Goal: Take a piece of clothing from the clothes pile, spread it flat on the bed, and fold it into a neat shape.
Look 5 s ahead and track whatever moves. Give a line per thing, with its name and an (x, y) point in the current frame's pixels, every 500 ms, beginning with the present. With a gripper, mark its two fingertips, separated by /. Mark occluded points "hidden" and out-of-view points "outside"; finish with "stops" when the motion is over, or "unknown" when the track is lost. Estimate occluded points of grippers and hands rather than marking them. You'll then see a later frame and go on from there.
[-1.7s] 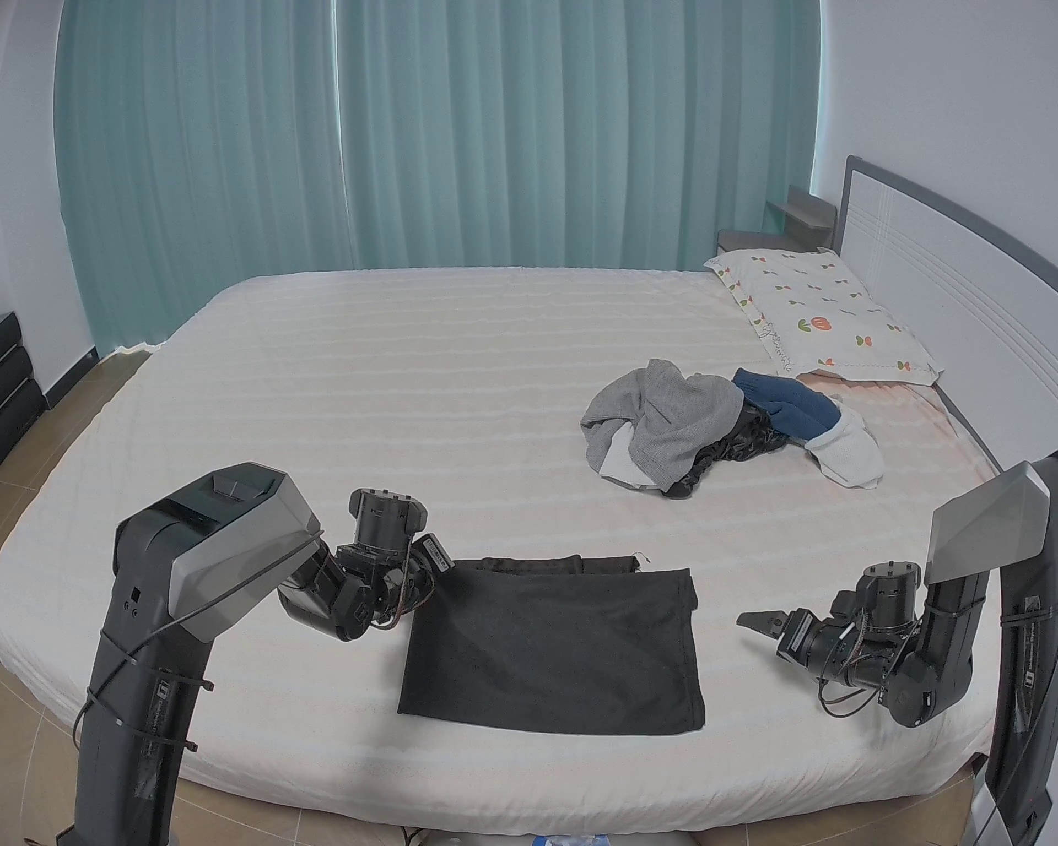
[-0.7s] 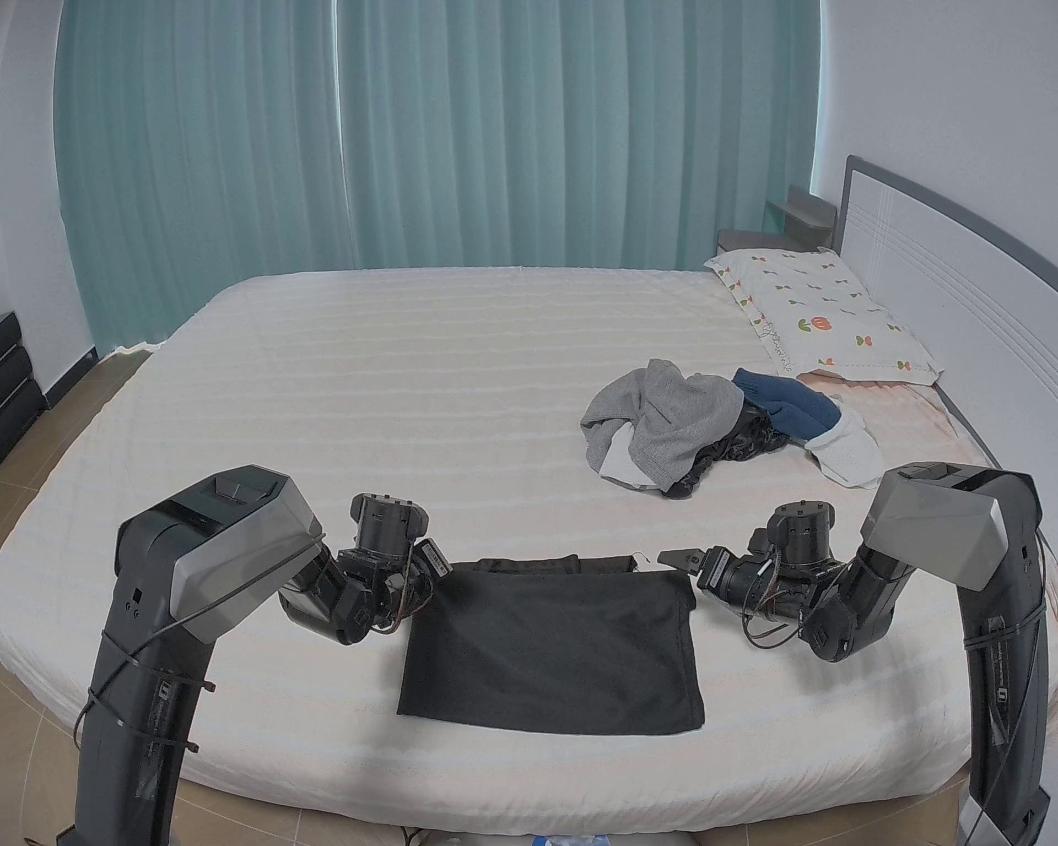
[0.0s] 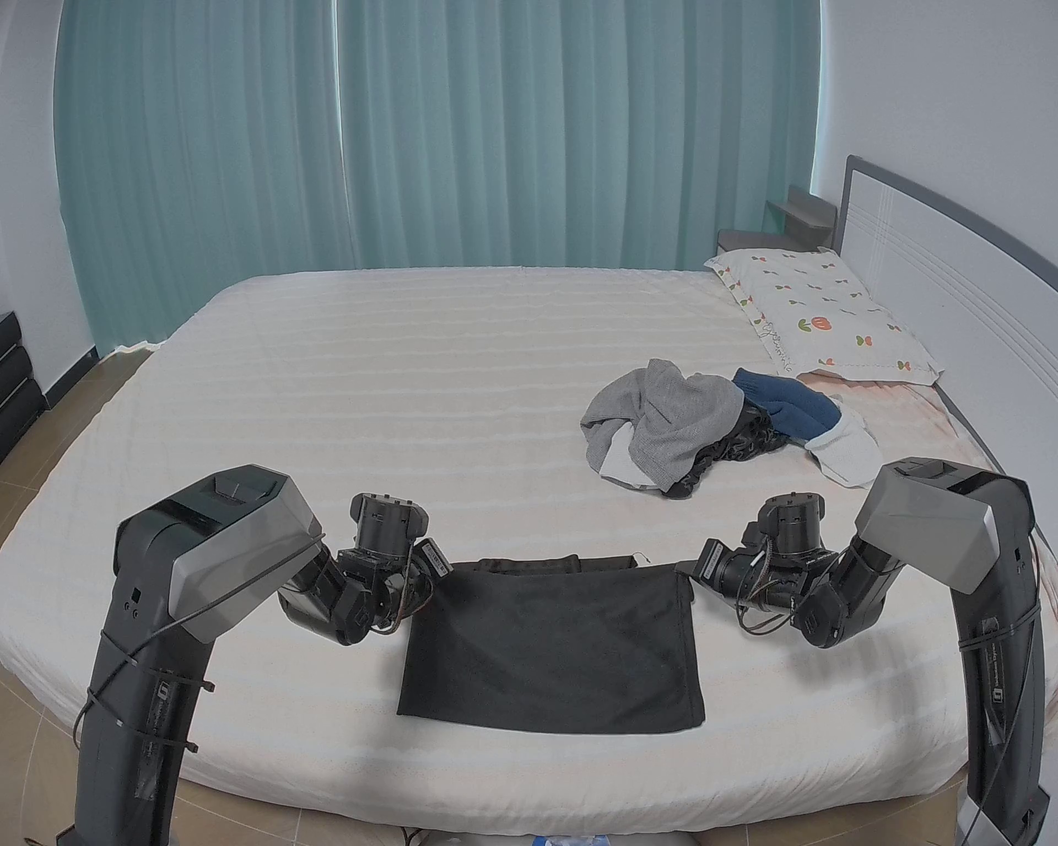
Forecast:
robot's left gripper: (422, 569)/(425, 566) (421, 570)/(424, 567) (421, 569)/(424, 567) (421, 569)/(425, 567) (398, 584)/(450, 550) (405, 605)/(458, 566) (414, 587)/(468, 553) (400, 600)/(455, 567) stops
robot's right gripper: (681, 559)/(683, 561) (690, 543)/(692, 545) (689, 537)/(692, 539) (688, 535)/(690, 537) (669, 520)/(708, 550) (689, 498)/(729, 533) (704, 562)/(749, 593) (678, 645)/(730, 661) (688, 674)/(705, 677) (703, 680)/(705, 680) (688, 657)/(738, 667)

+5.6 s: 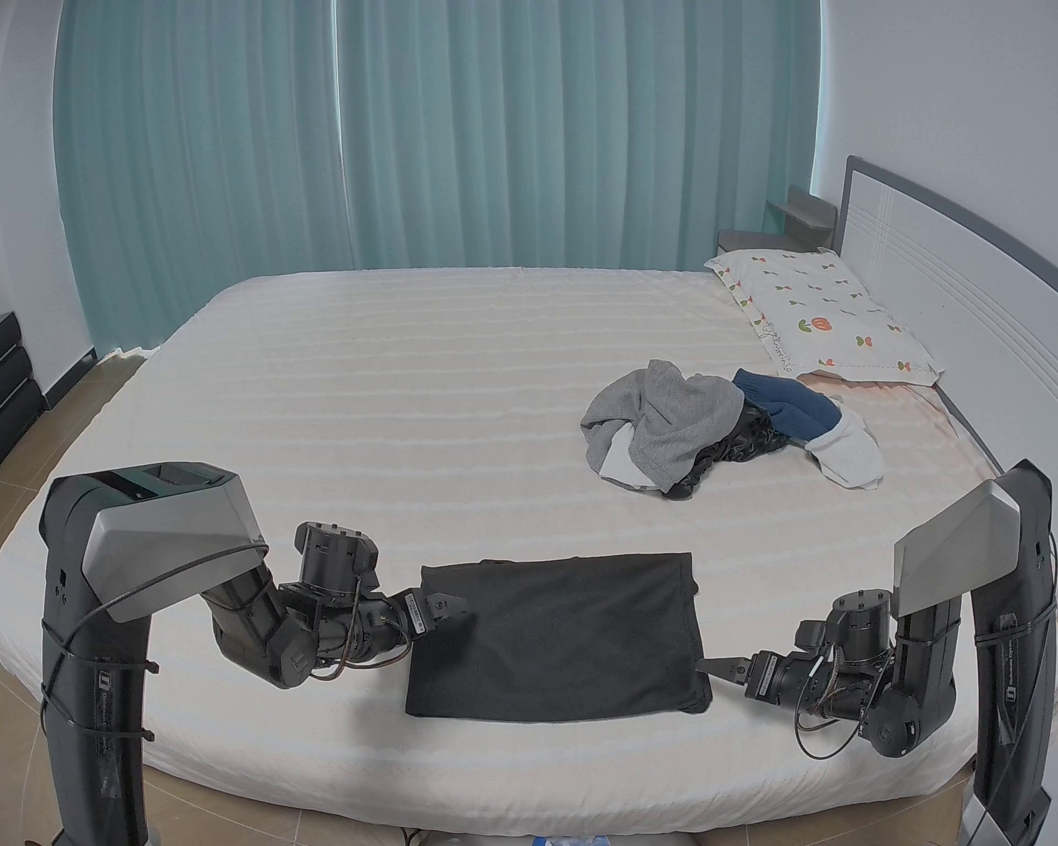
black folded garment: (559, 639) (559, 639) (559, 639) (559, 639) (565, 639) (568, 643) (567, 647) (567, 652) (567, 657) stops
robot's left gripper: (404, 630)/(463, 606) (401, 635)/(460, 615) (429, 625)/(432, 624) (428, 624)/(432, 623) (427, 625)/(430, 624) (426, 624)/(430, 623) (425, 625)/(429, 624) (426, 627)/(430, 625) (425, 630)/(429, 629) (406, 640)/(448, 626) (389, 628)/(451, 601)

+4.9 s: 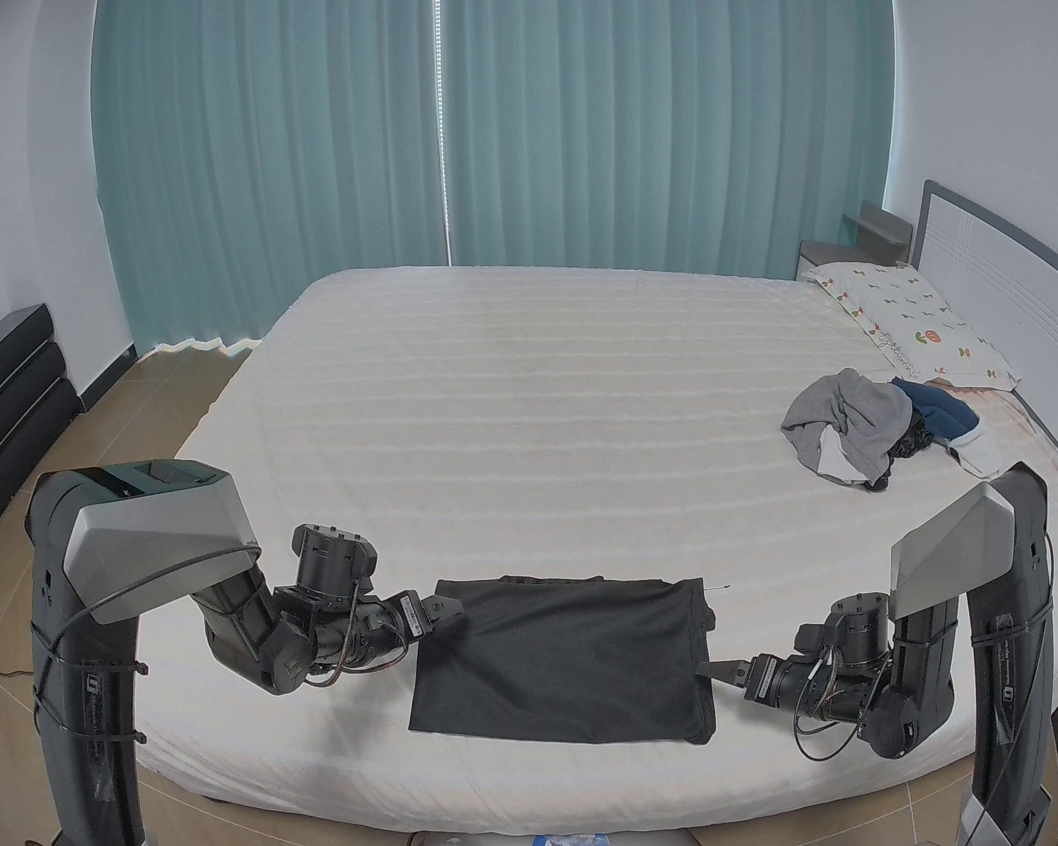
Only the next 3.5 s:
robot's left gripper: (394, 634)/(456, 608) (346, 579)/(408, 545) (265, 520)/(329, 476) (129, 488)/(192, 443) (21, 544)/(72, 516) outside/(15, 607) outside/(32, 681) (26, 687)/(100, 723)
robot's right gripper: (702, 660)/(747, 677) (702, 659)/(747, 676) (718, 620)/(765, 639) (793, 525)/(850, 535) (921, 527)/(975, 520) (1000, 650)/(1052, 619) (1022, 693)/outside (998, 707)/(1053, 672)

